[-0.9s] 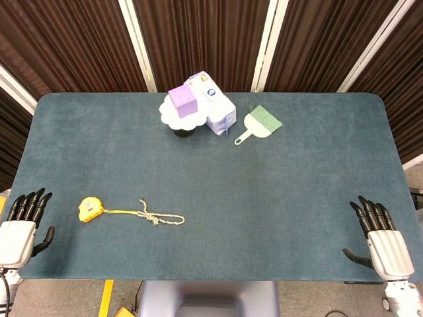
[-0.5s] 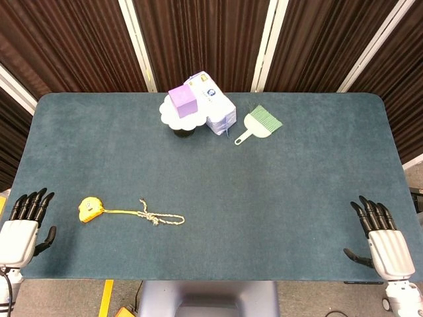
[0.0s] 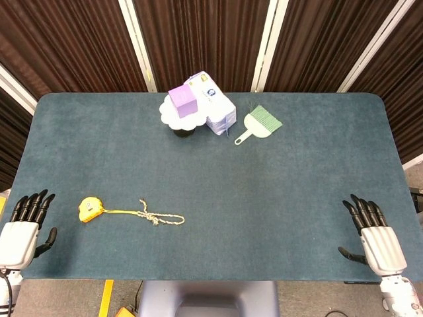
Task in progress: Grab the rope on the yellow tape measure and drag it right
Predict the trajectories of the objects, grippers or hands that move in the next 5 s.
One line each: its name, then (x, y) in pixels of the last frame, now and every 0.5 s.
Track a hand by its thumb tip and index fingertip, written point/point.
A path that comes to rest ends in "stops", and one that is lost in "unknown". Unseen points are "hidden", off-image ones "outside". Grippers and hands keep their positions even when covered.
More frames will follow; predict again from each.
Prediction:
yellow tape measure: (91, 209) (91, 209) (91, 209) (91, 209) (91, 209) (91, 209) (91, 209) (91, 209) (96, 210) (106, 212) (135, 213)
knotted beige rope loop: (159, 216) (159, 216) (159, 216) (159, 216) (159, 216) (159, 216) (159, 216) (159, 216) (163, 219) (174, 217) (205, 208)
left robot hand: (55, 228)/(54, 195) (49, 229)/(47, 195) (43, 228)/(38, 193) (37, 228)/(31, 193) (33, 228)/(26, 193) (29, 229)/(22, 194) (28, 229)/(20, 194) (28, 230)/(20, 194) (26, 230)/(18, 195) (25, 230)/(17, 195) (33, 229)/(27, 194)
right robot hand: (338, 248)/(343, 201) (288, 229)/(276, 186) (233, 225)/(215, 192) (209, 219)/(194, 196) (201, 226)/(185, 205) (193, 230)/(178, 213) (189, 230)/(178, 217) (187, 229)/(179, 220) (190, 227)/(186, 223) (202, 223)/(198, 219) (232, 210)/(228, 206)

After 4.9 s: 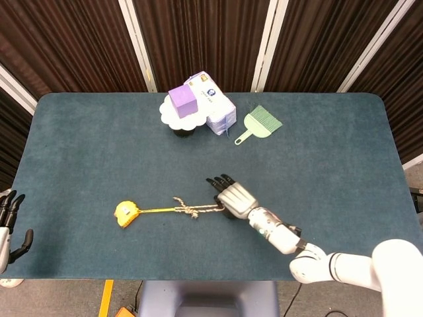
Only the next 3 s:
yellow tape measure: (127, 213) (167, 212) (213, 212) (254, 212) (268, 212) stops
knotted beige rope loop: (196, 209) (237, 205) (285, 205) (327, 202) (334, 205) stops
left robot hand: (30, 230)/(24, 195) (41, 227)/(37, 192) stops
right robot hand: (223, 211)/(220, 207) (265, 207)/(262, 201) (315, 207)/(312, 201) (357, 203)/(356, 196) (356, 206)/(351, 180) (350, 224)/(353, 182) (348, 236)/(357, 187)

